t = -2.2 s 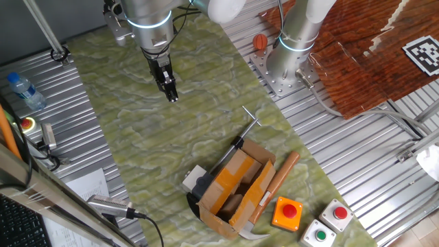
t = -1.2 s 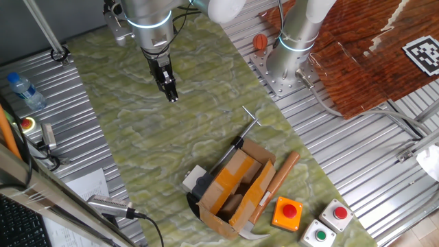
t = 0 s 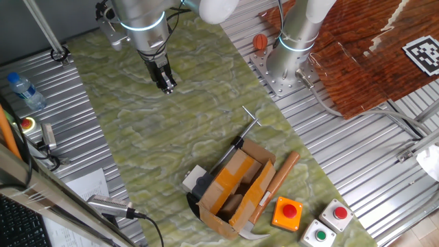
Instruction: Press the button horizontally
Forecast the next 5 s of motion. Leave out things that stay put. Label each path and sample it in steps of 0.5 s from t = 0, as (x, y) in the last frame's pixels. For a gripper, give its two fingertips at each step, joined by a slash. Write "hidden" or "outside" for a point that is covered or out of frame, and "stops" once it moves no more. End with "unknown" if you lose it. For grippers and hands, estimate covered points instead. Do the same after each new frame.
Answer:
black robot gripper: (168, 93)/(171, 91) (166, 93)/(170, 91) (162, 95)/(166, 93) (155, 103)/(158, 101) (149, 116)/(153, 114) (149, 127)/(152, 125) (149, 138)/(152, 136) (151, 146)/(155, 144) (154, 150)/(157, 148) (157, 153)/(160, 151) (165, 164)/(167, 162)

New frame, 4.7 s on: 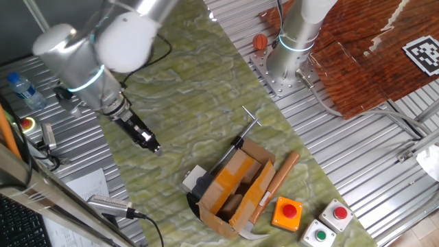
black robot gripper: (158, 155)/(160, 153) (170, 171)/(172, 168) (179, 178)/(181, 176) (183, 176)/(185, 174) (185, 172)/(187, 169) (186, 172)/(188, 170) (188, 174)/(190, 172) (188, 176)/(190, 174) (188, 178)/(190, 176) stops

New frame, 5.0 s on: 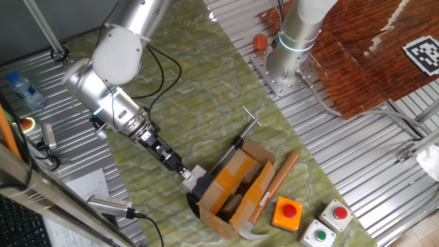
black robot gripper: (189, 179)/(191, 177) (190, 180)/(192, 178) (190, 180)/(192, 178) (190, 180)/(192, 178) (191, 180)/(193, 178) (189, 179)/(191, 177) (187, 178)/(189, 176) (185, 178)/(187, 176) (174, 168)/(176, 166) (160, 151)/(162, 149) (154, 133)/(157, 130)

